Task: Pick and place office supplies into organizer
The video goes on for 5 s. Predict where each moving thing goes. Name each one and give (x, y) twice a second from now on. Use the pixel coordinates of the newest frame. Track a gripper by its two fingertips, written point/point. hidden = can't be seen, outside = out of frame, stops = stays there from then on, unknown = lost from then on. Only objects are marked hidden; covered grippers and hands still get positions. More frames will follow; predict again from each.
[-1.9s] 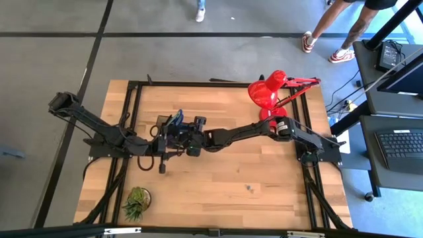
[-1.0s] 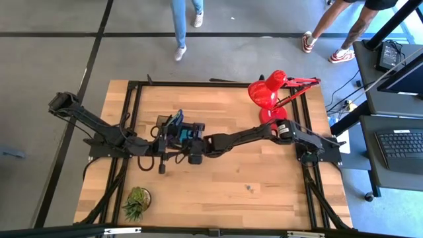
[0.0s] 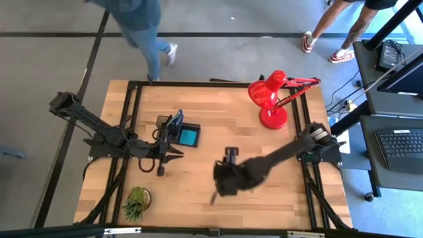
robot's left gripper: (184, 154)/(184, 156) (184, 153)/(184, 155) (185, 151)/(185, 153) (195, 167)/(195, 170) stops
robot's right gripper: (220, 170)/(220, 162) (237, 194)/(239, 186) (249, 192)/(253, 185) (250, 195)/(253, 188) (248, 195)/(252, 188) (247, 192)/(250, 187) (248, 189)/(252, 184) (247, 192)/(252, 185) stops

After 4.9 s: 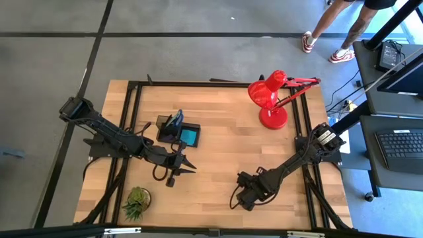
robot's left gripper: (197, 169)/(196, 172) (197, 169)/(196, 172) (197, 169)/(196, 172) (197, 169)/(196, 172) (197, 169)/(196, 172) (199, 169)/(197, 172) (206, 171)/(204, 174) (205, 175)/(204, 177) stops
robot's right gripper: (247, 192)/(250, 186) (246, 191)/(249, 186) (247, 189)/(249, 186) (247, 188)/(248, 186) (243, 183)/(244, 181) (223, 181)/(223, 179) (212, 182)/(213, 179) (207, 180)/(207, 177) stops

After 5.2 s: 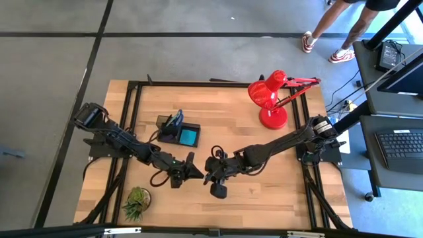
small blue-grey paper clip: (205, 176) (205, 177) (205, 159) hidden hidden hidden hidden hidden hidden hidden hidden
robot's left gripper: (204, 177)/(204, 177) (204, 177)/(204, 177) (205, 162)/(205, 162) (181, 144)/(181, 144) (172, 135)/(172, 135) (171, 136)/(172, 138) (171, 136)/(172, 139) (185, 150)/(185, 153) (192, 158)/(191, 162) stops
robot's right gripper: (206, 180)/(206, 177) (205, 181)/(206, 176) (222, 181)/(225, 168) (225, 180)/(227, 168) (225, 180)/(227, 167) (225, 180)/(227, 168) (227, 180)/(229, 168) (250, 189)/(251, 176) (249, 206)/(255, 194) (248, 202)/(254, 191) (249, 199)/(254, 190)

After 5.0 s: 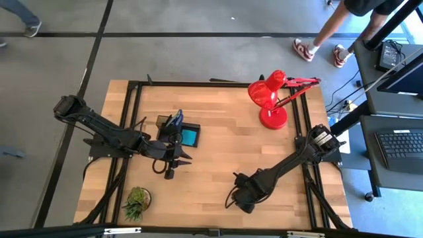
robot's left gripper: (192, 159)/(192, 163) (192, 159)/(192, 163) (192, 159)/(192, 163) (192, 159)/(192, 163) (192, 159)/(192, 163) (192, 159)/(192, 163) (193, 162)/(191, 165) (200, 180)/(198, 183) (210, 179)/(208, 182) stops
robot's right gripper: (249, 199)/(254, 190) (251, 197)/(256, 189) (253, 195)/(256, 189) (252, 193)/(255, 188) (252, 193)/(255, 188) (253, 192)/(254, 189) (249, 192)/(250, 189) (224, 190)/(225, 188) (213, 188)/(214, 185) (211, 186)/(211, 184) (209, 187)/(209, 184)

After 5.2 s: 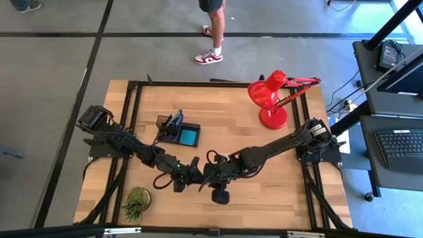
robot's left gripper: (208, 182)/(208, 183) (207, 185)/(207, 185) (207, 184)/(207, 184) (195, 151)/(195, 151) (175, 139)/(175, 139) (170, 135)/(170, 135) (170, 136)/(171, 139) (174, 134)/(174, 137) (164, 131)/(163, 134) (162, 130)/(162, 132) (166, 134)/(166, 135)
robot's right gripper: (209, 187)/(209, 184) (209, 187)/(209, 184) (213, 189)/(213, 180) (229, 175)/(230, 163) (229, 174)/(230, 163) (232, 173)/(233, 162) (233, 173)/(232, 162) (241, 169)/(239, 157) (256, 162)/(253, 151) (262, 156)/(259, 145) (266, 154)/(263, 143)

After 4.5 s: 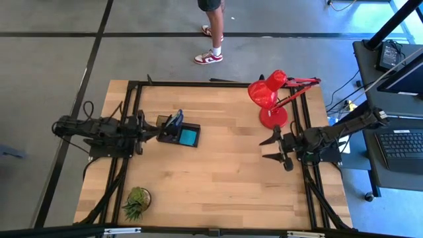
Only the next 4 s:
robot's right gripper: (262, 156)/(259, 145) (266, 154)/(263, 143) (268, 153)/(265, 141) stops

